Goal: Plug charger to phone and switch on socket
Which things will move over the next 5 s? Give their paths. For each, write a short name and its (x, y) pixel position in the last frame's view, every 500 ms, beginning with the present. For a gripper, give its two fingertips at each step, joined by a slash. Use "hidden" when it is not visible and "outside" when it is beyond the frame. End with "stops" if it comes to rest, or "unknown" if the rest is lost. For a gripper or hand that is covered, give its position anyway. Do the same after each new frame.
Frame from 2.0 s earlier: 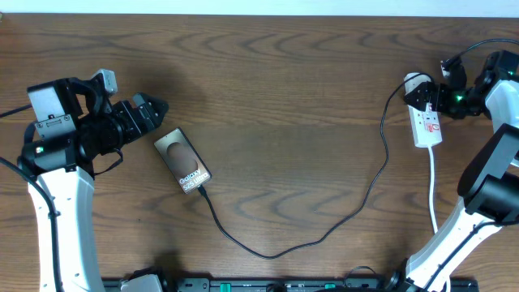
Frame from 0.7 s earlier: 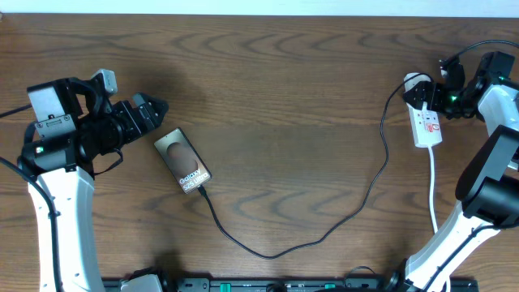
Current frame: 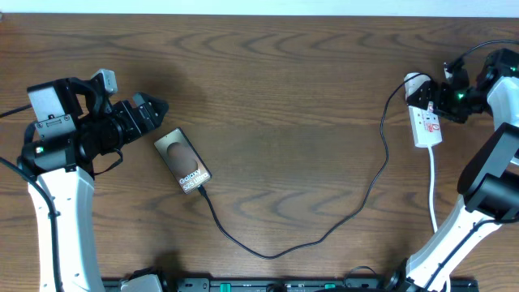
robot's right gripper: (409, 101)/(434, 111) (412, 99)/(438, 108) (406, 94)/(433, 103) (405, 95)/(431, 105) (405, 96)/(429, 106) (405, 96)/(429, 105) (403, 93)/(428, 105) (408, 102)/(436, 116) (448, 89)/(482, 109) stops

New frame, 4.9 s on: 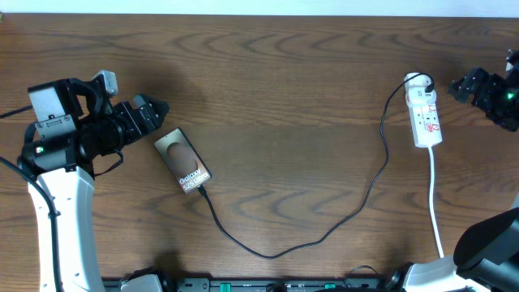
robot's left gripper: (140, 120)/(167, 105) (133, 119)/(169, 108) (120, 132)/(163, 126) (119, 155)/(160, 151) (124, 170)/(161, 162) stops
robot's right gripper: (451, 87)/(486, 108) (451, 87)/(485, 108) (451, 87)/(485, 108) (451, 87)/(485, 108) (451, 87)/(485, 108) (451, 87)/(485, 108) (451, 87)/(485, 108) (453, 83)/(486, 104) (363, 80)/(400, 84) (358, 125)/(400, 127) (365, 167)/(405, 170)

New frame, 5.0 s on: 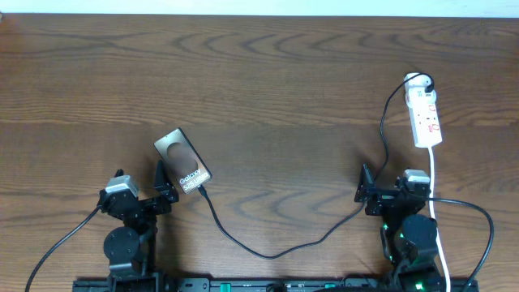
robot's left gripper: (124, 170)/(161, 162) (124, 170)/(161, 162) (124, 170)/(161, 162) (124, 170)/(161, 162) (124, 170)/(161, 162) (123, 170)/(161, 162) (120, 171)/(158, 162) (126, 168)/(166, 163) (137, 164)/(177, 166) stops
robot's right gripper: (365, 167)/(405, 170) (379, 163)/(421, 168) (383, 162)/(426, 168) (383, 162)/(426, 168) (383, 162)/(426, 168) (383, 163)/(426, 168) (381, 164)/(427, 167) (372, 167)/(418, 164) (368, 168)/(414, 163) (372, 166)/(418, 163) (375, 166)/(421, 165)

